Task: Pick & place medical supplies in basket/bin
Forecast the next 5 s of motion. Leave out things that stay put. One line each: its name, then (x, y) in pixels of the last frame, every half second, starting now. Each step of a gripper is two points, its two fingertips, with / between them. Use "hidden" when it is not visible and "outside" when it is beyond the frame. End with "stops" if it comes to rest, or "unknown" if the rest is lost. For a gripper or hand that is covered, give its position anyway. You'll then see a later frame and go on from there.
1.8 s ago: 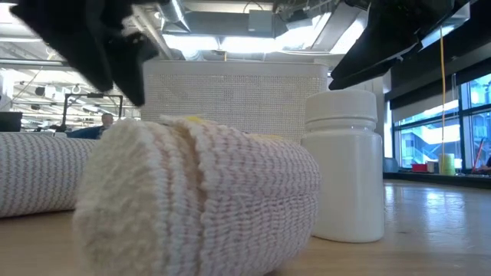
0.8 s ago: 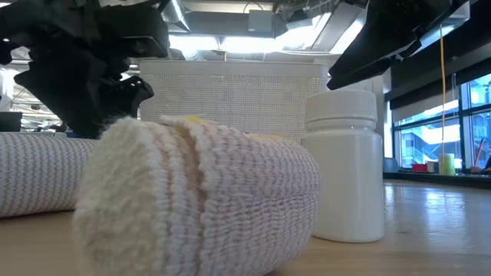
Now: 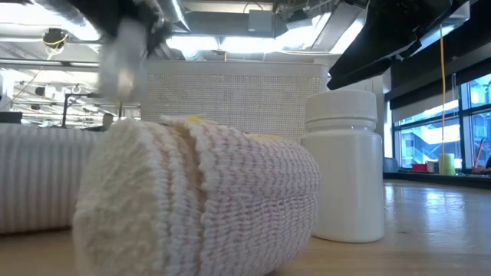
bandage roll with green stitching: (46, 179) (48, 189) stops
robot's left gripper: (141, 57)/(120, 40) outside (254, 88)/(258, 83) (263, 137)/(267, 133) (263, 146)/(268, 141) (263, 95)/(267, 88) (232, 16)/(232, 14) (190, 27)/(190, 27) (147, 53)/(147, 53) (122, 88)/(122, 88) (116, 90)/(116, 90)
robot's right gripper: (331, 75)/(328, 87) (331, 76)/(328, 86) (332, 77)/(328, 87) (332, 77)/(329, 87) (332, 77)/(329, 87) (327, 73)/(326, 86) (321, 140)/(323, 146) (321, 163)/(324, 173) (320, 191)/(322, 192) (308, 140)/(308, 139) outside

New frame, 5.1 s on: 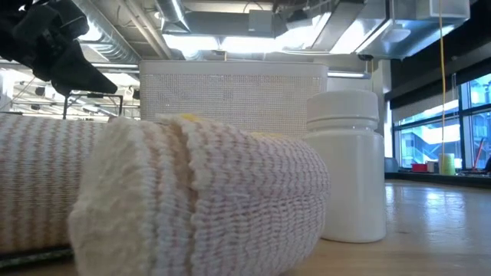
robot's left gripper: (117, 90)/(117, 90) (115, 91)/(115, 91) (115, 91)/(115, 91) (115, 92)/(115, 92) (117, 82)/(115, 78) outside outside (83, 47)/(52, 21) (40, 132)/(18, 115) outside (11, 145)/outside
robot's right gripper: outside (197, 61)/(198, 62) (190, 113)/(191, 114) (192, 132)/(194, 133) (189, 128)/(196, 133) (197, 66)/(202, 75) (222, 21)/(225, 34) (291, 2)/(295, 18) (316, 55)/(322, 63) (318, 63)/(324, 70) (318, 63)/(324, 69)

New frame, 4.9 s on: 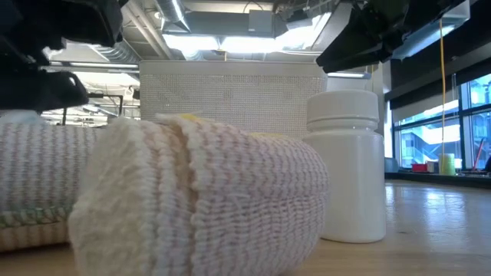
white plastic bottle: (19, 146) hidden hidden hidden hidden (14, 134) hidden (245, 14) hidden hidden hidden
robot's left gripper: (10, 145)/outside (15, 146)/outside (31, 162)/outside (3, 188)/outside (8, 187)/outside outside outside (254, 7)/(255, 9) (260, 108)/(261, 107) (258, 150)/(259, 148) (261, 119)/(263, 114)
robot's right gripper: (318, 63)/(324, 70) (318, 63)/(324, 70) (318, 64)/(324, 70) (318, 64)/(324, 71) (319, 66)/(325, 71) (319, 65)/(325, 71) (319, 65)/(325, 71) (315, 76)/(322, 79) (310, 95)/(318, 95) (310, 96)/(318, 95) (312, 98)/(317, 99)

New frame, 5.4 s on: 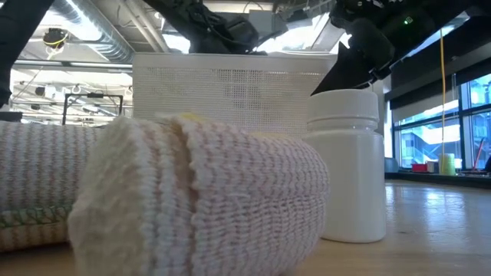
white pill bottle: (344, 166) (344, 166) (344, 166) (344, 166) (344, 166) (344, 166) (344, 166) (344, 166) hidden hidden (274, 42)
robot's left gripper: (265, 120)/(267, 114) (263, 142)/(266, 140) (265, 148)/(269, 145) (261, 142)/(267, 138) (267, 97)/(272, 89) (259, 48)/(263, 35) outside outside outside outside outside
robot's right gripper: (312, 98)/(317, 99) (312, 98)/(317, 99) (312, 98)/(317, 100) (303, 71)/(302, 84) (309, 28)/(299, 49) (341, 1)/(318, 32) (351, 38)/(313, 72) (341, 90)/(300, 116) (322, 104)/(303, 119) outside outside/(268, 1)

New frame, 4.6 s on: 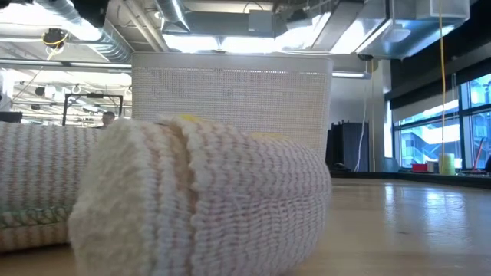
robot's left gripper: outside outside (109, 13)/outside (107, 23)/outside (106, 25)/outside (106, 26)/outside (105, 27)/outside (106, 32)/outside (86, 46)/outside outside outside
robot's right gripper: outside (265, 23)/(270, 30) (268, 106)/(273, 110) (274, 124)/(279, 128) (273, 123)/(278, 127) (270, 116)/(275, 126) (254, 36)/(261, 49) outside/(307, 20) (328, 8)/(321, 36) (318, 19)/(317, 37) (318, 19)/(317, 37)

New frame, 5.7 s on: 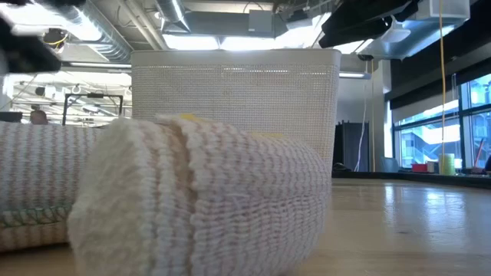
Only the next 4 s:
robot's left gripper: outside outside (203, 61)/(207, 57) (210, 109)/(211, 110) (196, 137)/(194, 142) (199, 127)/(197, 134) (203, 77)/(203, 81) (213, 70)/(214, 69) (196, 124)/(195, 127)
robot's right gripper: (323, 31)/(321, 44) (323, 33)/(319, 44) (322, 34)/(319, 44) (322, 34)/(319, 45) (323, 51)/(319, 57) (322, 59)/(318, 64) (325, 64)/(322, 68) (326, 65)/(323, 70) (327, 67)/(324, 71)

